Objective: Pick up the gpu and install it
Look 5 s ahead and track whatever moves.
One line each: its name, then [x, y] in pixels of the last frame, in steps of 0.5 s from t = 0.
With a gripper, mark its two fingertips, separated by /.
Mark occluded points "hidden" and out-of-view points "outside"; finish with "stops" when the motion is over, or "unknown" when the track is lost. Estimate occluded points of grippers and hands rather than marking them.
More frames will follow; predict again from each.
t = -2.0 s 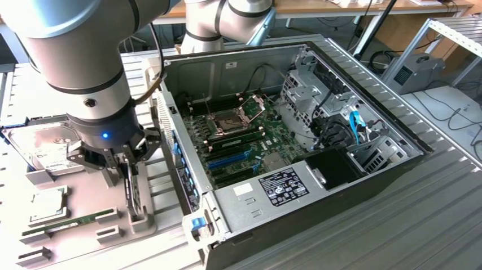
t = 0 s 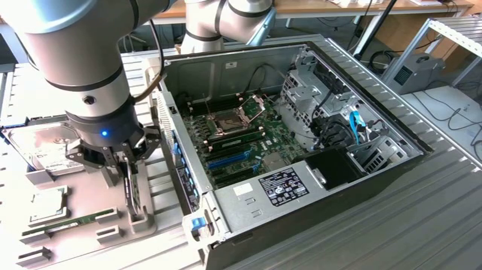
green graphics card: [133, 184] [132, 184] [132, 184] [132, 183] [131, 182] [131, 181] [130, 180] [129, 178] stops
gripper: [135, 170]/[125, 172] [135, 170]/[125, 172] [134, 169]/[125, 172] [134, 169]/[125, 171] [134, 169]/[124, 171] [134, 166]/[124, 169] [133, 164]/[123, 167] [132, 163]/[122, 165] stops

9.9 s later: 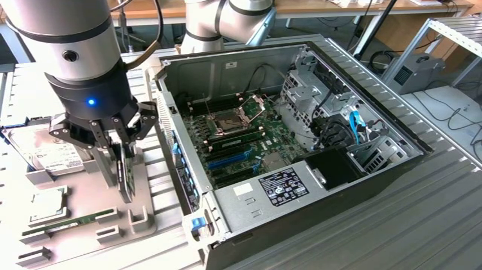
green graphics card: [125, 170] [123, 166] stops
gripper: [129, 154]/[118, 156] [128, 151]/[117, 153] [126, 146]/[115, 148] stops

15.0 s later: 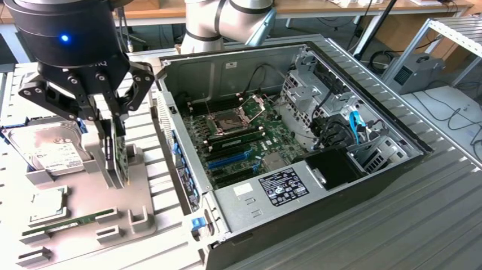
green graphics card: [115, 147] [115, 145] [114, 144] [114, 142] [114, 141] [114, 139] [113, 138] stops
gripper: [121, 133]/[108, 135] [121, 132]/[108, 134] [120, 131]/[107, 133] [120, 130]/[107, 132] [118, 123]/[106, 125] [118, 121]/[105, 123] [118, 120]/[105, 123] [117, 119]/[105, 122] stops

